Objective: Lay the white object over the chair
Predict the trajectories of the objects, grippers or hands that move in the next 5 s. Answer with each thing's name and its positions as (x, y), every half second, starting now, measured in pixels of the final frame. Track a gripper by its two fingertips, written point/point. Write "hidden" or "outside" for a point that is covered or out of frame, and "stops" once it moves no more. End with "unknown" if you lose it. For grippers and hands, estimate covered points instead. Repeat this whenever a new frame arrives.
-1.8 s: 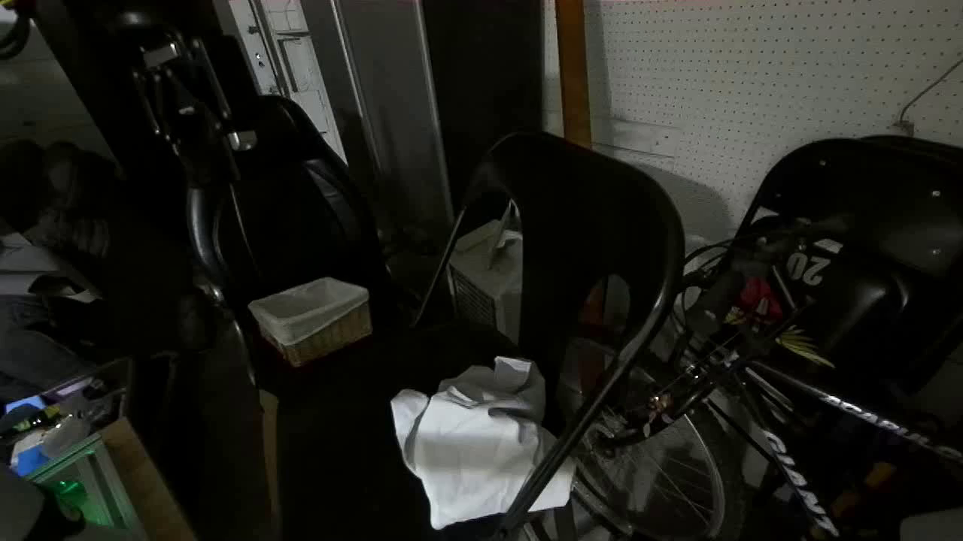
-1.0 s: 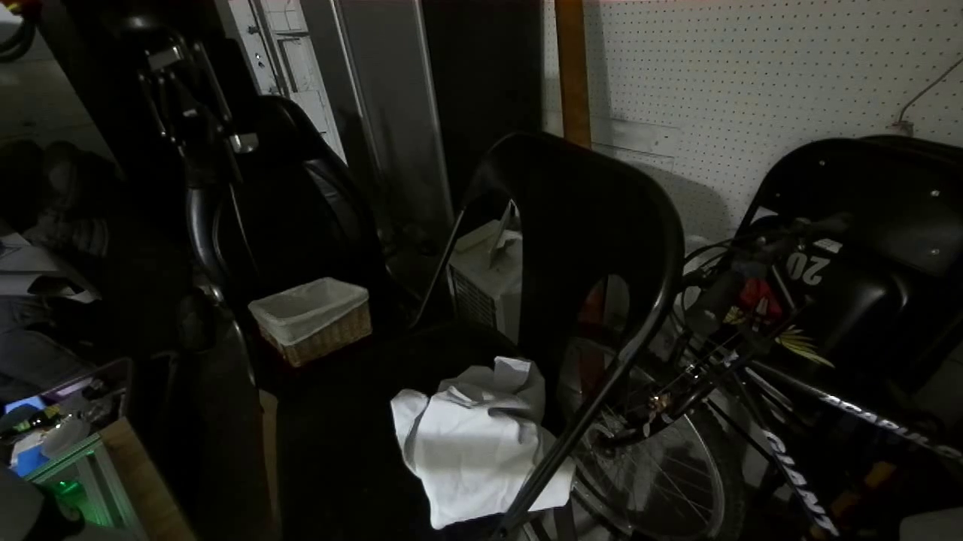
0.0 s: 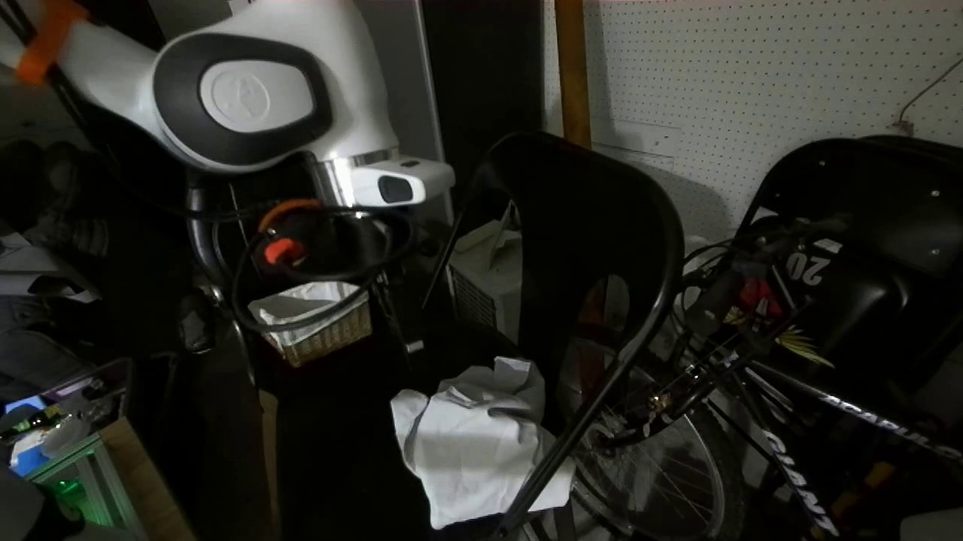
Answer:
white cloth: (480, 445) (480, 445) (480, 445) (480, 445) (478, 445) (477, 445) (477, 445) (475, 444) (431, 414) (378, 378) (364, 327)
gripper: (418, 365)/(401, 333) (421, 427)/(404, 386) (420, 423)/(396, 378) (420, 421)/(391, 377) (419, 423)/(390, 385) (407, 414)/(395, 398) (405, 413)/(394, 399) (397, 405)/(395, 403) (369, 358)/(368, 357) (308, 220)/(307, 219) (282, 111)/(281, 110)

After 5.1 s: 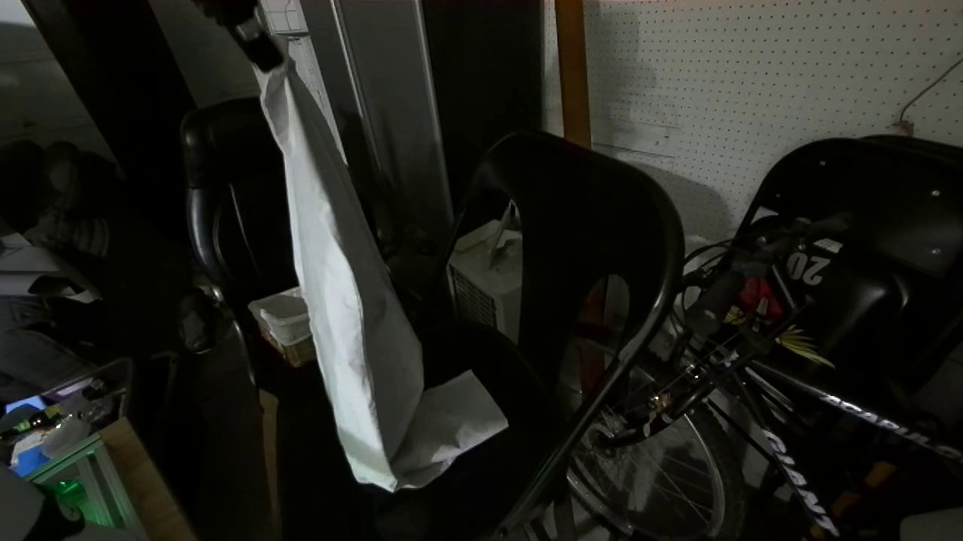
white cloth: (363, 313) (378, 235) (376, 227) (376, 230) (394, 204) (496, 190) (551, 191) (563, 174) (566, 170) (574, 170) (574, 168)
gripper: (275, 68)/(274, 67) outside outside outside outside outside outside outside outside outside outside

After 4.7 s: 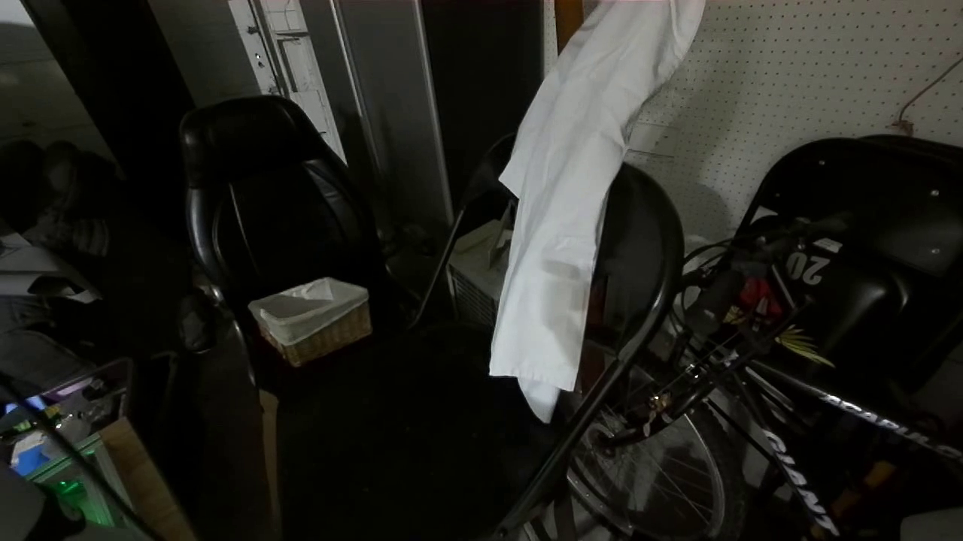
white cloth: (576, 170) (573, 167) (568, 179) (558, 213) (548, 248) stops

